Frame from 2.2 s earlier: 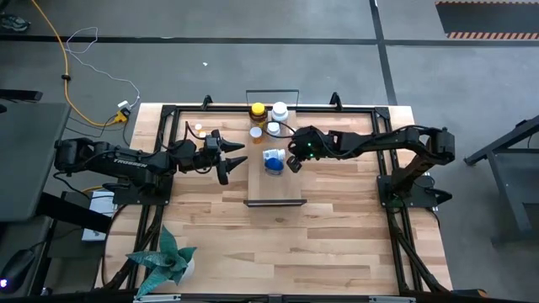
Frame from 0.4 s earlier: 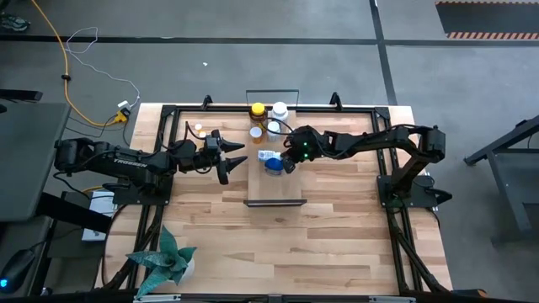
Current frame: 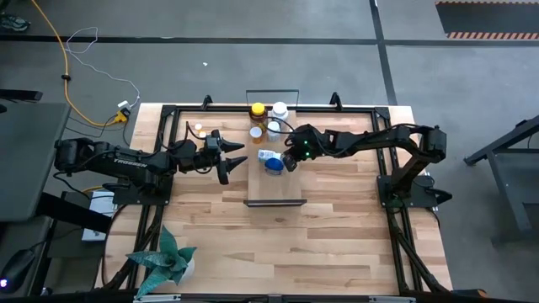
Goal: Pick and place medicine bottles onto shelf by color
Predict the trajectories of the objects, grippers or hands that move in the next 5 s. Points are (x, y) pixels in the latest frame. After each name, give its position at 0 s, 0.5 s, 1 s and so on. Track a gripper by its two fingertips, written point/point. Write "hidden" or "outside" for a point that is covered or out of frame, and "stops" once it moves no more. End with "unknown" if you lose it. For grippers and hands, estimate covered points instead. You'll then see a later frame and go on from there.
white bottle with blue label: (269, 156) (267, 156) (262, 158) (262, 158) (262, 158) (262, 158) (262, 158) (259, 153) (247, 146) (252, 155) (242, 149)
robot's left gripper: (245, 146)/(247, 157) (244, 146)/(247, 157) (244, 146)/(247, 157) (243, 145)/(247, 156) (250, 150)/(255, 165) (253, 150)/(258, 168) (255, 151)/(260, 166) (253, 152)/(255, 158) (242, 143)/(246, 150) (247, 154)/(249, 162) (236, 147)/(238, 155)
robot's right gripper: (284, 154)/(284, 154) (283, 156)/(283, 156) (274, 155)/(274, 155) (283, 149)/(283, 149) (285, 150)/(285, 150) (285, 150)/(285, 150) (285, 150)/(285, 150) (285, 149)/(285, 149) (288, 141)/(288, 141) (278, 141)/(278, 141) (271, 150)/(271, 150)

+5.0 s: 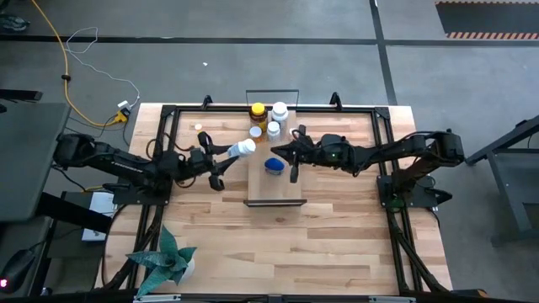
white bottle with blue label: (242, 149) (243, 151) (243, 151) (252, 157) (263, 162) (264, 162) (270, 159) (288, 149) (297, 149) (292, 153) (290, 153)
robot's left gripper: (236, 147)/(238, 155) (238, 149)/(239, 157) (239, 149)/(239, 158) (247, 155)/(247, 163) (258, 161)/(258, 169) (258, 160)/(258, 169) (251, 156)/(251, 167) (236, 150)/(237, 162) stops
robot's right gripper: (271, 150)/(271, 150) (269, 157)/(269, 155) (264, 160)/(267, 143) (258, 164)/(259, 146) (259, 167)/(259, 149) (259, 162)/(259, 153) (261, 158)/(262, 149) (276, 146)/(281, 138) (290, 149)/(292, 142) (280, 153)/(282, 146) (279, 155)/(281, 147)

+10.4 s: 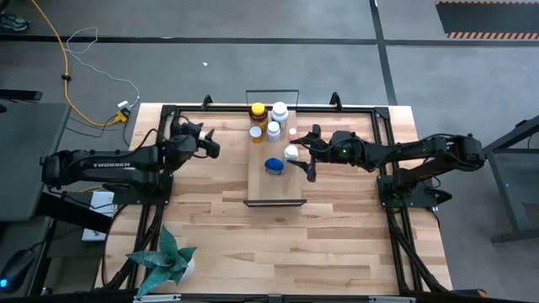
small white bottle: (202, 136) hidden hidden hidden hidden hidden hidden hidden hidden (242, 148) (253, 152)
robot's left gripper: (205, 124)/(214, 129) (200, 130)/(208, 133) (202, 131)/(209, 134) (204, 131)/(212, 135) (199, 131)/(206, 134) (200, 133)/(208, 137) (200, 135)/(207, 138) (202, 135)/(207, 138) (226, 136)/(230, 140) (244, 144)/(247, 148) (255, 150)/(258, 154)

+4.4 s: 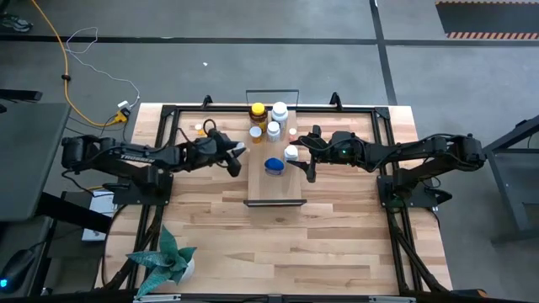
small white bottle: (239, 147) (251, 152) stops
robot's left gripper: (242, 144)/(245, 148) (254, 150)/(257, 154) (253, 147)/(256, 151) (252, 145)/(257, 152) (249, 143)/(254, 151) (227, 131)/(234, 138) (200, 125)/(209, 129) (199, 126)/(208, 129) (198, 125)/(206, 126) (190, 124)/(200, 125) (191, 123)/(201, 124)

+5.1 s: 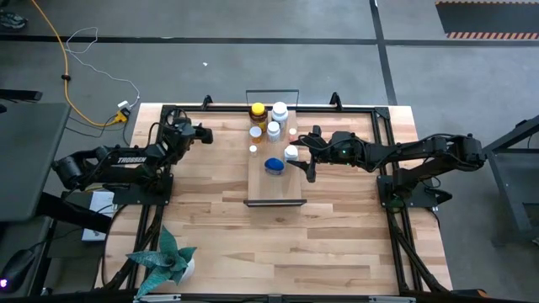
small orange bottle with white cap: (199, 129) (199, 129) (199, 129) (199, 129) (199, 128) (199, 127) (204, 126) (227, 136) (247, 158) (254, 164) (255, 161)
robot's left gripper: (191, 123)/(201, 124) (194, 123)/(203, 125) (194, 124)/(203, 125) (194, 125)/(202, 126) (195, 125)/(201, 126) (196, 124)/(201, 125) (200, 124)/(205, 125) (223, 128)/(227, 131) (246, 154)/(248, 161) (257, 161)/(258, 167) (257, 156)/(259, 161)

